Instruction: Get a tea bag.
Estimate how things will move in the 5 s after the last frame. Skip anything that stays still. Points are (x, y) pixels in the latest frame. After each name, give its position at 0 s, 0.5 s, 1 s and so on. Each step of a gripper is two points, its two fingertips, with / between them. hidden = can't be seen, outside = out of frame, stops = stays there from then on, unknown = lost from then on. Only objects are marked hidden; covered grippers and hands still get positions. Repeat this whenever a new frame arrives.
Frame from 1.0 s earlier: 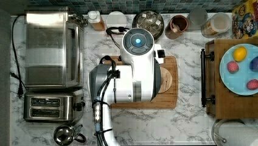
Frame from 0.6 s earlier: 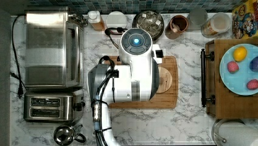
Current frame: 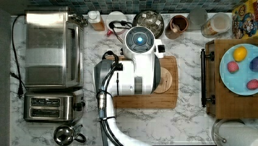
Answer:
gripper: (138, 61)/(135, 58) (145, 52)/(142, 49) (153, 46)/(143, 36) (155, 37)/(141, 22) (158, 32)/(145, 17) (159, 30)/(147, 15) (157, 34)/(145, 20) (152, 24)/(147, 18) (153, 24)/(151, 21) (151, 24)/(149, 21) (151, 19)/(148, 16)

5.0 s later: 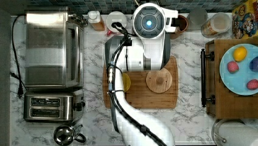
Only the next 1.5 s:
gripper: (151, 19)/(148, 16) (145, 36)/(142, 33) (143, 54)/(140, 51) (144, 64)/(141, 62)

